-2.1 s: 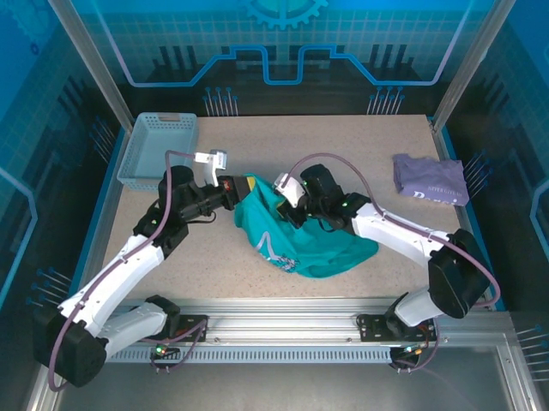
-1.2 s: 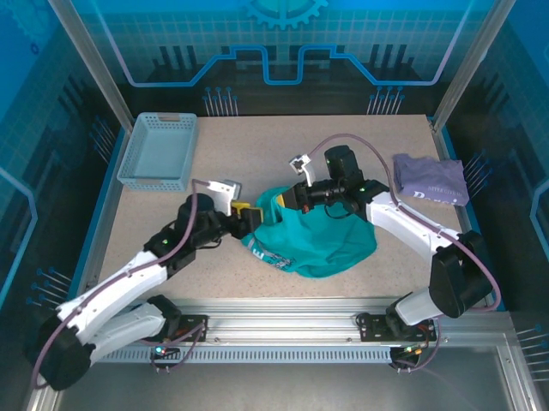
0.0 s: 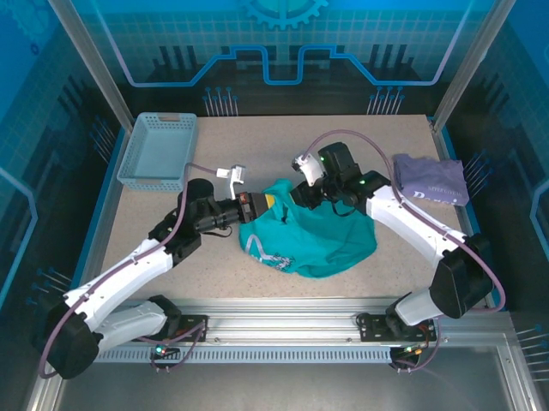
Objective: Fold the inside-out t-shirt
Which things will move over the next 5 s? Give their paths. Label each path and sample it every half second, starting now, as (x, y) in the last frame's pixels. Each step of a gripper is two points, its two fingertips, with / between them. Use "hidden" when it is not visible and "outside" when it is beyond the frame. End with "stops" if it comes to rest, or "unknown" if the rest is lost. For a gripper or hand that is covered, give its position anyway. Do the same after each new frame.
robot's left gripper: (273, 199)/(273, 199) (273, 203)/(273, 203) (272, 203)/(272, 203) (272, 203)/(272, 203) (263, 201)/(263, 201) (259, 203)/(260, 203) (270, 203)/(270, 203) (262, 202)/(262, 202) (266, 202)/(266, 202) (267, 201)/(267, 201) (256, 196)/(256, 196)
robot's right gripper: (292, 195)/(296, 191) (288, 222)/(293, 216) (279, 222)/(281, 218) (276, 214)/(279, 209) (281, 212)/(282, 211) (277, 207)/(278, 207) (289, 193)/(289, 193) (293, 192)/(293, 192) (300, 192)/(305, 189) (286, 217)/(296, 211) (289, 209)/(289, 209)

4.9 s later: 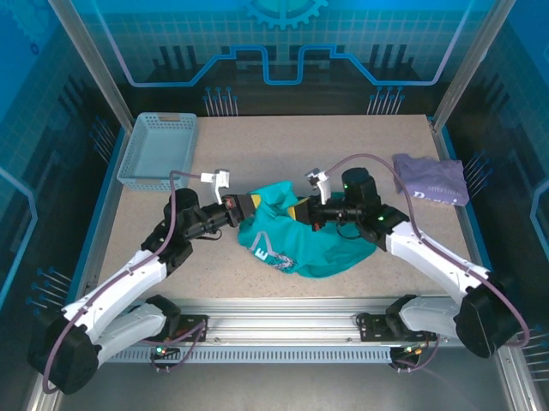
robot's left gripper: (259, 198)/(259, 198) (250, 203)/(255, 203) (255, 209)/(270, 219) (277, 201)/(278, 201) (286, 200)/(286, 201) (284, 199)/(284, 199) (283, 200)/(283, 200) (268, 193)/(268, 193) (252, 195)/(255, 194) (247, 200)/(262, 208) (267, 199)/(279, 218)
robot's right gripper: (289, 210)/(289, 210) (285, 211)/(286, 211) (287, 202)/(287, 202) (289, 208)/(290, 208) (299, 192)/(302, 188) (313, 209)/(319, 202) (294, 219)/(305, 210) (295, 216)/(296, 215) (293, 216)/(293, 215) (294, 215)/(294, 215) (296, 224)/(296, 223)

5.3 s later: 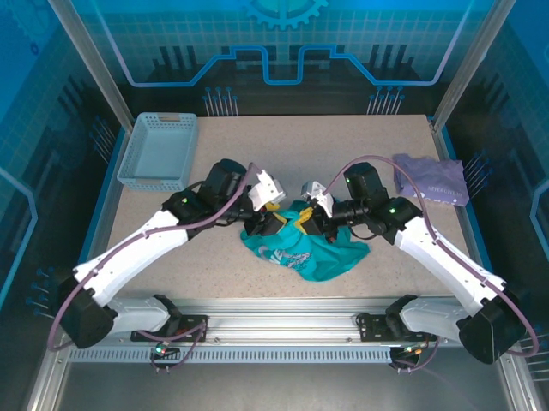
robot's left gripper: (279, 208)/(285, 222) (291, 206)/(291, 206) (292, 203)/(292, 203) (290, 201)/(291, 201) (277, 196)/(279, 195) (247, 199)/(261, 205) (276, 204)/(285, 212) (286, 209)/(286, 209) (284, 200)/(284, 200) (280, 194)/(280, 194) (269, 185)/(269, 185)
robot's right gripper: (296, 224)/(296, 223) (310, 209)/(317, 201) (309, 217)/(320, 205) (298, 212)/(299, 212) (297, 215)/(297, 214) (292, 215)/(292, 215) (292, 217)/(292, 216) (294, 217)/(294, 215) (309, 209)/(315, 205) (277, 234)/(287, 220) (293, 213)/(293, 213)

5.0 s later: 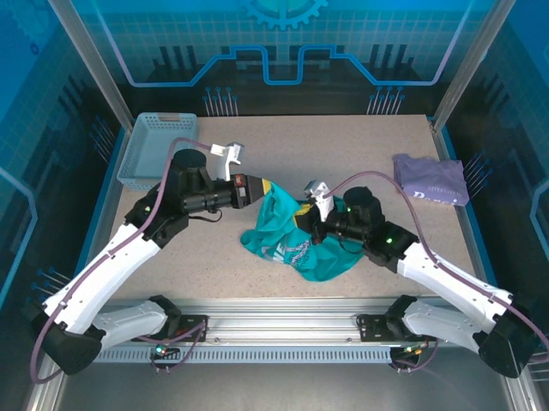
robot's left gripper: (269, 185)/(269, 185) (262, 186)/(267, 186) (254, 200)/(263, 203) (277, 211)/(284, 211) (286, 210)/(287, 210) (273, 205)/(273, 205) (265, 206)/(269, 212) (250, 223)/(261, 226) (264, 223)/(271, 223) (264, 217)/(264, 217) (259, 218)/(259, 219)
robot's right gripper: (292, 214)/(292, 213) (290, 220)/(290, 220) (289, 214)/(289, 213) (289, 213)/(289, 212) (290, 211)/(290, 211) (292, 213)/(292, 212) (293, 214)/(293, 213) (295, 211)/(295, 211) (295, 211)/(295, 210) (300, 218)/(304, 211) (299, 222)/(308, 205)

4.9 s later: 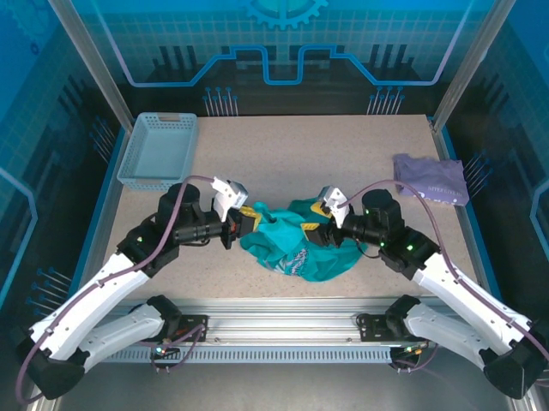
robot's left gripper: (260, 216)/(261, 217) (260, 221)/(260, 222) (260, 221)/(260, 221) (256, 219)/(256, 219) (248, 213)/(255, 223) (271, 224)/(281, 235) (265, 217)/(277, 226) (278, 218)/(279, 218) (267, 222)/(267, 222) (272, 233)/(273, 236) (251, 207)/(263, 215)
robot's right gripper: (303, 225)/(312, 209) (279, 228)/(285, 210) (273, 226)/(275, 217) (294, 194)/(294, 193) (289, 197)/(289, 197) (288, 195)/(288, 194) (288, 194)/(288, 194) (288, 193)/(289, 193) (299, 186)/(299, 186) (302, 183)/(303, 183) (303, 192)/(303, 191)

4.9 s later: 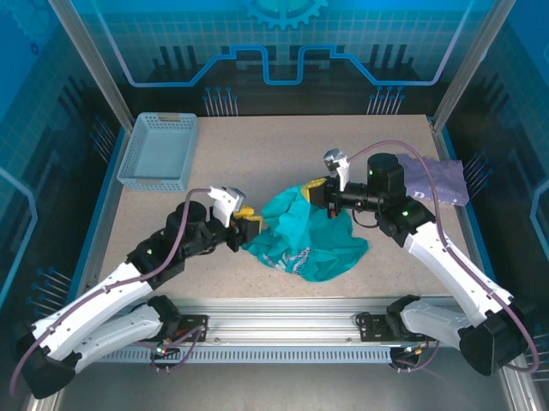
teal t-shirt: (308, 235) (308, 239) (309, 240) (308, 240) (310, 241) (309, 241) (307, 232) (305, 223) (303, 214) (290, 230) (290, 231)
robot's left gripper: (253, 212)/(262, 219) (269, 217)/(276, 221) (289, 250)/(289, 250) (279, 215)/(280, 215) (324, 258)/(330, 266) (268, 208)/(285, 215) (241, 237)/(256, 235) (252, 195)/(252, 195) (240, 183)/(240, 183) (239, 199)/(239, 199) (237, 202)/(237, 202)
robot's right gripper: (303, 189)/(303, 189) (305, 198)/(306, 198) (326, 222)/(326, 222) (316, 199)/(317, 199) (350, 216)/(362, 215) (335, 226)/(350, 224) (300, 231)/(313, 226) (314, 183)/(314, 183) (323, 227)/(331, 220) (299, 211)/(315, 203) (274, 181)/(290, 171)

